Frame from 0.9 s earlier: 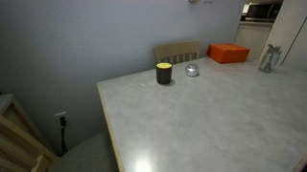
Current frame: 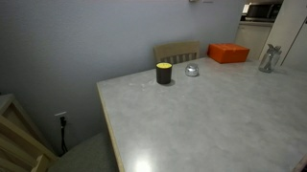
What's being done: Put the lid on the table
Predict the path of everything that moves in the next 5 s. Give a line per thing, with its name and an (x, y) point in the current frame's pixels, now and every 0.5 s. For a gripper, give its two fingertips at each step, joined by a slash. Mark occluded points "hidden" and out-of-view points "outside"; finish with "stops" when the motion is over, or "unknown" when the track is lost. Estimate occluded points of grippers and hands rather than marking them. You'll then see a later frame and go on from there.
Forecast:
gripper: outside (266, 16)/(254, 19) (249, 19)/(238, 22) (233, 32)/(219, 33) (222, 40)/(210, 42) (216, 39)/(205, 42) (201, 46)/(193, 50) (200, 57)/(191, 61) (201, 60)/(191, 64) (201, 60)/(190, 64) (196, 59)/(186, 62)

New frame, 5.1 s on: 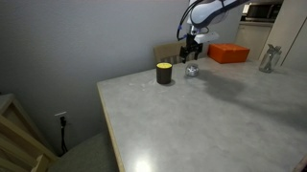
round silver lid: (192, 66) (192, 66) (192, 66) (192, 66) (192, 66) (192, 66) (192, 62) (196, 64) (202, 77) (205, 82) (205, 83)
gripper: (195, 60)/(185, 63) (196, 61)/(186, 65) (198, 62)/(187, 65) (195, 64)/(185, 67) (197, 64)/(186, 67) (195, 66)/(188, 68) (195, 64)/(188, 67) (199, 60)/(191, 62) (207, 80)/(197, 81) (209, 83)/(199, 84) (211, 83)/(197, 84)

